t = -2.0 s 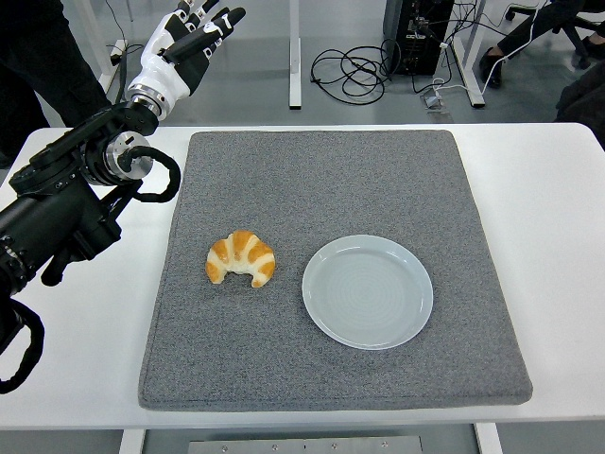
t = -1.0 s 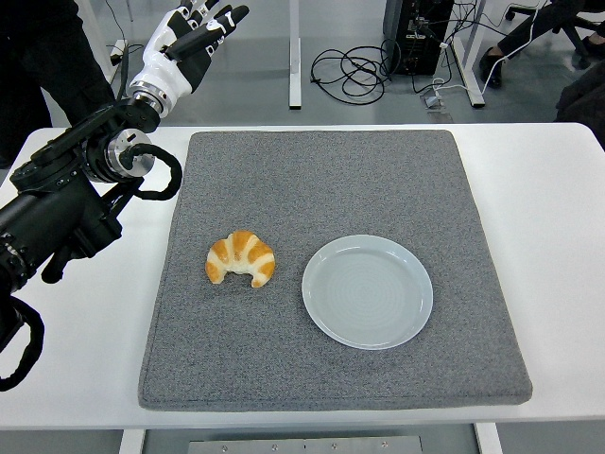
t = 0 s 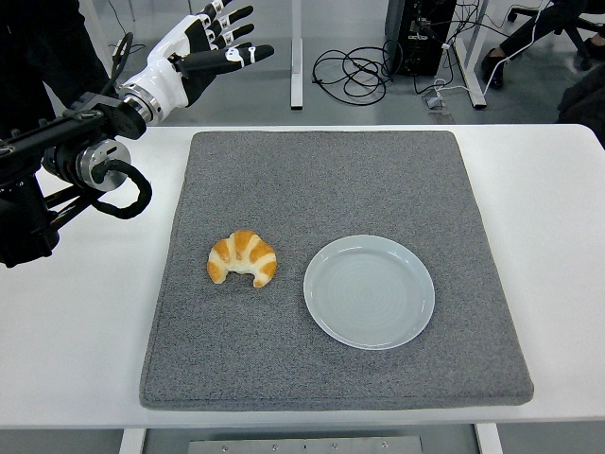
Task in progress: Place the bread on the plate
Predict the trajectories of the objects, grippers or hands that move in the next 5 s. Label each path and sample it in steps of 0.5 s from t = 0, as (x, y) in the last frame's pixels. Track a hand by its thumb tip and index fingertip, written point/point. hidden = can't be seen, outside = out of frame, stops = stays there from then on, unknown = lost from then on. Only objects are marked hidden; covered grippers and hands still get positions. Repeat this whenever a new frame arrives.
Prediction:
white and black robot hand: (273, 50)/(235, 0) (280, 129)/(278, 32) (222, 222)/(255, 124) (223, 257)/(262, 167) (220, 281)/(267, 203) (233, 283)/(276, 207) (245, 281)/(283, 205) (248, 282)/(286, 207) (243, 279)/(281, 204) (249, 274)/(279, 219) (252, 275)/(276, 242)

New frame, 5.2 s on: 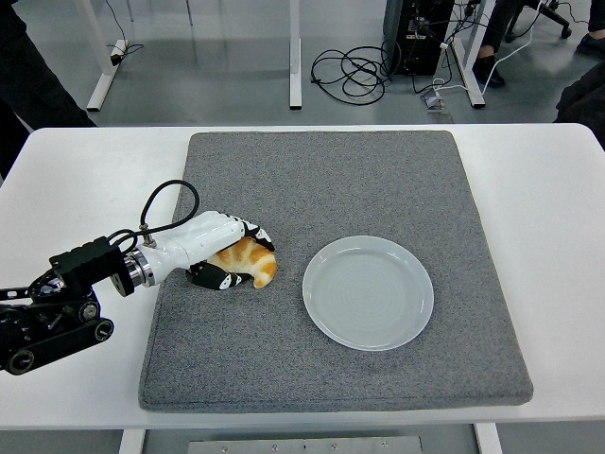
croissant bread: (242, 260) (240, 191) (238, 123) (251, 107) (317, 111) (395, 144) (418, 178) (403, 217) (386, 261) (372, 282) (368, 291)
white and black robot hand: (251, 276)/(274, 250) (251, 209)/(275, 180) (250, 142)/(275, 111) (263, 127)/(289, 96) (326, 130)/(355, 100) (398, 160)/(433, 134) (418, 190)/(455, 171) (403, 228)/(439, 213) (386, 270)/(422, 259) (373, 290)/(407, 281) (369, 299)/(403, 290)

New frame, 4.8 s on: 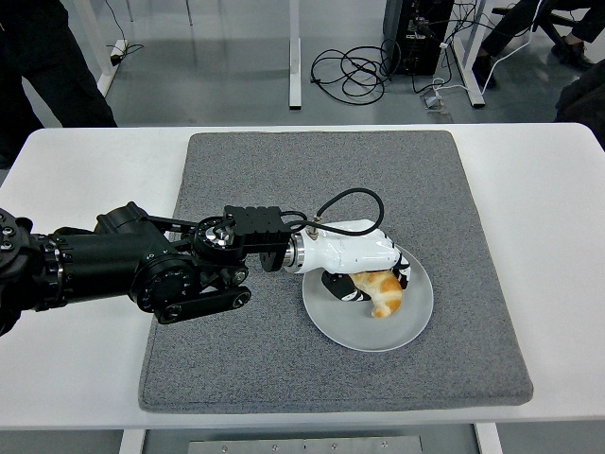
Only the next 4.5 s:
white and black robot hand: (371, 297)/(405, 288) (368, 303)/(402, 294) (372, 300)/(427, 276) (373, 326)/(455, 291) (406, 296)/(503, 245) (403, 214)/(469, 121) (386, 112)/(384, 35) (329, 55)/(287, 0) (269, 40)/(225, 0) (268, 43)/(227, 1)

